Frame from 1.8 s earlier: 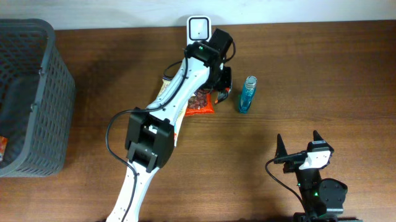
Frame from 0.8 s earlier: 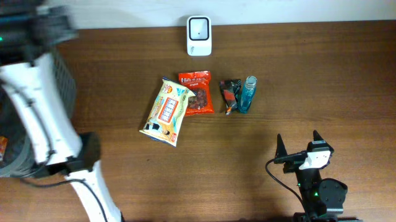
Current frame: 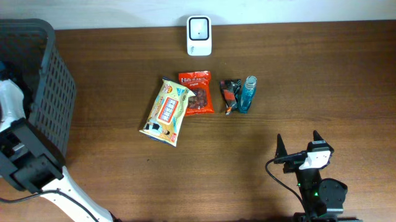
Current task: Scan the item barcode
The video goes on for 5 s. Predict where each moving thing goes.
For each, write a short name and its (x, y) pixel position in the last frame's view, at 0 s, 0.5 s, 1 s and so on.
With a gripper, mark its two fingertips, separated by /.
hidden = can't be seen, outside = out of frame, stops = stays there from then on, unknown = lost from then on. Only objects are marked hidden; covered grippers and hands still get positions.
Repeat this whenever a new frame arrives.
small orange pack: hidden hidden hidden (110, 14) (170, 61) (215, 96) (218, 99) stops
robot's left gripper: outside/(22, 134) outside/(18, 141) (11, 139)/(11, 139) outside (183, 67)/(183, 67) (207, 90)/(230, 89) (138, 68)/(173, 66) (102, 71)/(136, 61) (99, 69)/(133, 58) stops
robot's right gripper: (280, 135)/(312, 132) (280, 135)/(312, 132) (280, 135)/(312, 132) (280, 135)/(312, 132) (280, 135)/(312, 132) (280, 135)/(312, 132) (280, 135)/(312, 132) (272, 136)/(303, 126) (279, 140)/(314, 113) (263, 99)/(284, 87) (230, 79)/(260, 79)

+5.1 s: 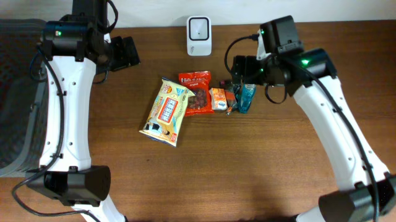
blue mouthwash bottle: (247, 95) (246, 95) (245, 95) (258, 97) (274, 101) (249, 94) (247, 99) (271, 92) (264, 93) (260, 94) (260, 94)
robot's right gripper: (232, 72)/(263, 73) (238, 76)/(269, 79) (239, 87)/(257, 88) (247, 90)/(254, 91) (278, 92)/(284, 92) (258, 87)/(261, 87) (256, 92)/(259, 91) (275, 83)/(281, 84) (260, 84)/(273, 87) (257, 69)/(282, 67) (259, 85)/(272, 75)

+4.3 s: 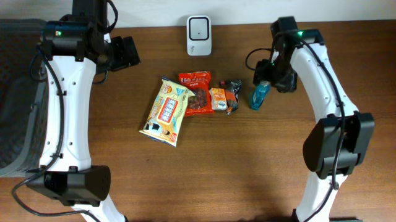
blue mouthwash bottle: (260, 94) (260, 94) (259, 94) (259, 94) (258, 95) (262, 91) (268, 86) (266, 84) (265, 83) stops
robot's right gripper: (257, 83)/(279, 88) (259, 82)/(276, 69) (259, 85)/(270, 75) (260, 86)/(267, 77) (259, 84)/(263, 79) (271, 71)/(278, 71) (262, 73)/(286, 76) (269, 77)/(278, 75) (259, 73)/(264, 73) (265, 74)/(273, 73) (257, 68)/(288, 68)

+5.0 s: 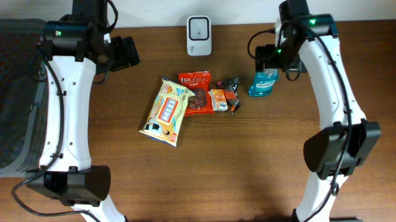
blue mouthwash bottle: (264, 81) (263, 81) (263, 81) (262, 82) (262, 83) (254, 75) (221, 48) (182, 21) (195, 18) hidden hidden
robot's right gripper: (257, 68)/(288, 68) (260, 83)/(290, 84) (264, 84)/(294, 87) (256, 80)/(285, 76) (252, 81)/(279, 76) (256, 73)/(274, 75) (243, 27)/(251, 39) (195, 8)/(195, 25) (211, 19)/(208, 36) (233, 1)/(234, 20) (374, 51)/(386, 69)

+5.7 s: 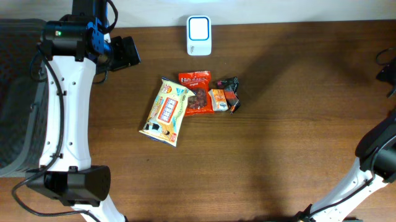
black and red snack packet: (230, 94) (230, 94) (231, 95) (219, 47) (207, 17) hidden (392, 102) (387, 101) (383, 101) stops
robot's right gripper: (387, 80)/outside (245, 67)/(266, 74) (228, 96)/(236, 94) (227, 75)/(227, 75) (199, 22)/(199, 22) (233, 20)/(233, 20) outside (381, 94)/outside (272, 61)/(290, 72) (198, 99)/(212, 96) (180, 108)/(192, 108)

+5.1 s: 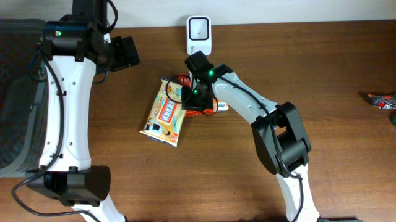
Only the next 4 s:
small orange pack: (219, 100) (225, 99) (224, 98) (224, 98) (225, 99) (233, 97) (237, 101) (240, 105) (239, 105)
yellow snack bag: (167, 112) (190, 105) (180, 116) (176, 120) stops
robot's right gripper: (183, 109)/(187, 109) (199, 95)/(199, 95) (233, 84)/(250, 82) (231, 92)/(236, 92) (226, 98)/(227, 98) (235, 93)/(235, 93) (247, 105)/(262, 111) (231, 105)/(239, 103) (235, 108)/(236, 108)

